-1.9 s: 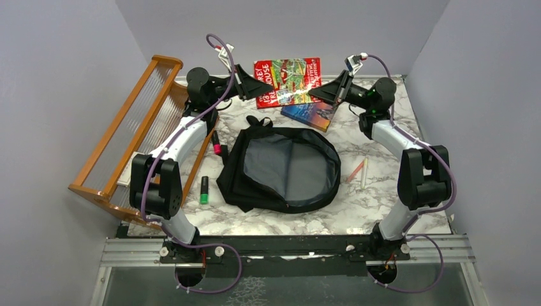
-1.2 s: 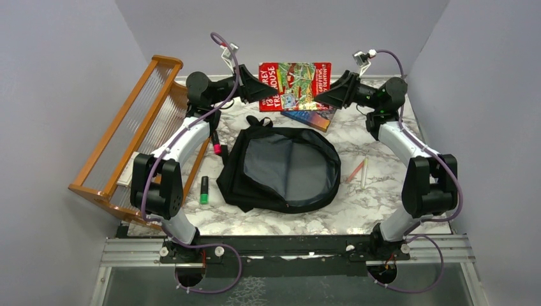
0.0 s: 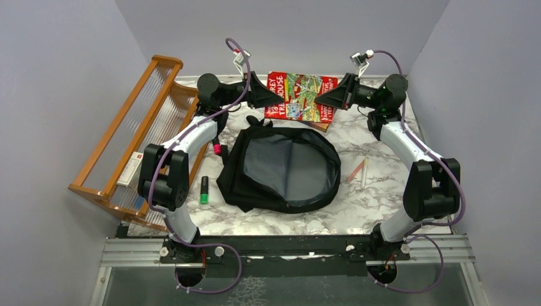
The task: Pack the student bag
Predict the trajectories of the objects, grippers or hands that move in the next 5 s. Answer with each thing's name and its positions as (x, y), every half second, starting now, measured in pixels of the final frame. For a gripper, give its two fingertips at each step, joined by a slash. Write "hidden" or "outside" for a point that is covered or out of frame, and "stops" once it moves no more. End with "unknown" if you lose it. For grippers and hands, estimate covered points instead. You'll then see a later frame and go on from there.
red Treehouse book: (301, 98) (305, 93) (326, 94) (344, 99) (348, 104) (347, 105) (347, 103) (343, 96) (328, 113) (305, 130) (289, 136)
black backpack with grey lining: (279, 168) (279, 168) (279, 168) (279, 168) (279, 168) (279, 168) (279, 166) (278, 156) (278, 151) stops
robot's left gripper: (284, 97)/(284, 97) (266, 92)/(270, 93) (255, 87)/(269, 89) (274, 116)/(292, 121) (282, 140)/(300, 151) (277, 153)/(293, 167) (276, 154)/(283, 162) (275, 141)/(275, 141) (272, 130)/(272, 130) (274, 130)/(274, 130) (278, 127)/(278, 127)
robot's right gripper: (315, 99)/(315, 98) (317, 96)/(318, 96) (335, 94)/(337, 95) (354, 98)/(357, 99) (354, 106)/(357, 107) (354, 107)/(357, 108) (355, 106)/(357, 108) (354, 95)/(356, 96) (336, 116)/(338, 117) (313, 133)/(314, 134) (293, 142)/(295, 143)

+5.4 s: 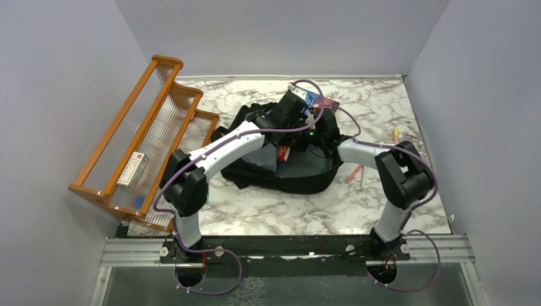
red Treehouse book: (274, 141) (268, 143) (263, 145) (262, 146) (262, 149) (259, 154) hidden hidden hidden hidden hidden
black backpack with grey lining: (279, 150) (279, 150) (278, 151) (278, 151) (277, 155) (274, 163) stops
robot's left gripper: (280, 126)/(280, 126) (280, 128)/(280, 128) (279, 130)/(279, 130) (277, 130)/(277, 130) (276, 140)/(276, 140) (271, 145)/(276, 147) (284, 112)/(297, 115) (290, 116)/(304, 116) (289, 116)/(302, 114) (290, 116)/(303, 114) (294, 111)/(306, 109)
robot's right gripper: (276, 142)/(277, 144) (266, 144)/(267, 145) (264, 144)/(274, 150) (277, 146)/(292, 150) (304, 117)/(321, 121) (320, 111)/(336, 116) (323, 96)/(339, 102) (317, 89)/(333, 91) (313, 99)/(328, 100) (315, 106)/(328, 108) (318, 123)/(333, 128)

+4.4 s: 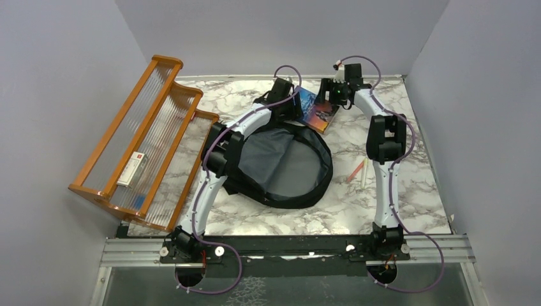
blue Jane Eyre book: (316, 109) (316, 110) (316, 112) (317, 113) (319, 113) (320, 113) (324, 112) (319, 94) (289, 78) (283, 106) (284, 116)
robot's left gripper: (289, 118)/(302, 116) (294, 111)/(306, 109) (292, 113)/(304, 113) (291, 114)/(302, 112) (293, 115)/(304, 111) (306, 120)/(311, 117) (311, 117)/(313, 116) (310, 92)/(313, 92) (271, 77)/(274, 79) (260, 107)/(262, 111) (266, 114)/(267, 119)
robot's right gripper: (314, 103)/(327, 104) (317, 122)/(332, 126) (318, 112)/(333, 117) (328, 114)/(329, 115) (334, 117)/(334, 117) (335, 118)/(335, 118) (338, 114)/(344, 120) (347, 92)/(359, 98) (329, 83)/(340, 76) (312, 92)/(317, 65) (299, 109)/(298, 81)

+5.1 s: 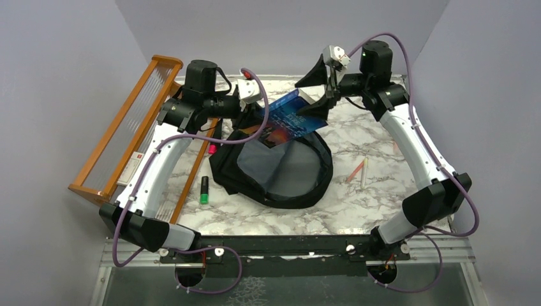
blue Jane Eyre book: (286, 118) (286, 118) (290, 109) (312, 94) (333, 88) (337, 90) (341, 93) (344, 96) (348, 99) (347, 100) (344, 105)
black backpack with grey lining: (273, 163) (273, 163) (273, 163) (273, 163) (273, 163) (273, 163) (273, 163) (273, 163) (273, 163) (273, 163) (274, 151)
robot's left gripper: (267, 114)/(268, 119) (269, 115)/(270, 120) (265, 91)/(275, 117) (253, 87)/(274, 102) (272, 135)/(289, 152) (270, 151)/(283, 169) (275, 155)/(279, 160) (281, 138)/(281, 138) (274, 146)/(285, 159) (272, 156)/(274, 159) (269, 144)/(269, 144)
robot's right gripper: (297, 112)/(295, 87) (299, 117)/(298, 105) (298, 117)/(299, 111) (322, 88)/(327, 87) (339, 87)/(345, 88) (341, 90)/(347, 91) (344, 89)/(350, 91) (355, 96)/(361, 99) (356, 100)/(361, 103) (354, 100)/(359, 104) (351, 106)/(357, 109)

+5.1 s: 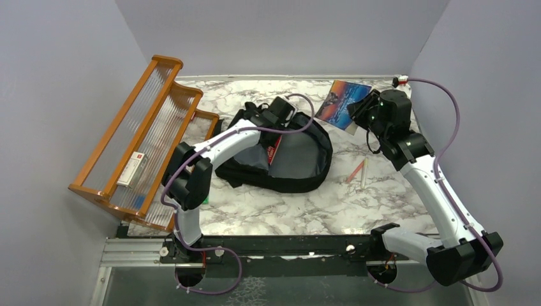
red Treehouse book: (259, 145) (260, 138) hidden hidden hidden (265, 136) (265, 136) (265, 136) hidden hidden hidden
blue Jane Eyre book: (343, 106) (315, 124) (301, 127) (288, 130) (277, 130) hidden hidden hidden hidden hidden hidden
black backpack with grey lining: (274, 150) (276, 142) (278, 142) stops
robot's left gripper: (267, 141)/(267, 141) (271, 129)/(271, 129) (274, 125)/(274, 125) (278, 121)/(278, 121) (282, 122)/(282, 122) (283, 123)/(283, 123) (283, 123)/(283, 123) (284, 121)/(284, 121) (285, 123)/(286, 123) (280, 121)/(292, 126) (249, 121)/(268, 120)
robot's right gripper: (350, 106)/(355, 109) (326, 122)/(329, 125) (309, 129)/(312, 133) (296, 126)/(298, 130) (276, 130)/(278, 133) (264, 130)/(267, 133) (263, 132)/(271, 137) (269, 131)/(283, 138) (290, 121)/(306, 126) (310, 127)/(329, 130) (313, 131)/(332, 134)

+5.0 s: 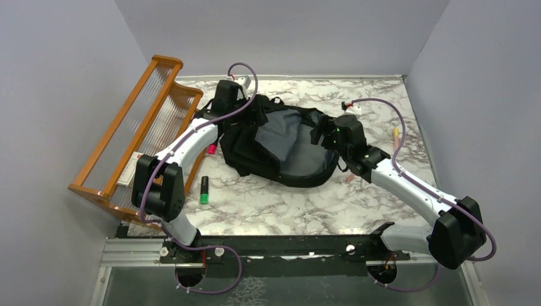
robot's left gripper: (249, 121)/(267, 120) (263, 128)/(272, 127) (283, 120)/(283, 120) (308, 128)/(308, 128) (325, 140)/(326, 141) (314, 135)/(324, 138) (261, 127)/(275, 127) (247, 135)/(262, 134) (244, 158)/(258, 156) (244, 162)/(257, 160) (244, 163)/(257, 161)
robot's right gripper: (313, 131)/(332, 134) (317, 126)/(335, 132) (332, 128)/(348, 135) (333, 141)/(340, 144) (341, 142)/(341, 142) (341, 143)/(341, 143) (342, 139)/(346, 140) (316, 127)/(322, 127) (277, 159)/(282, 156) (267, 173)/(273, 169) (267, 172)/(271, 168)

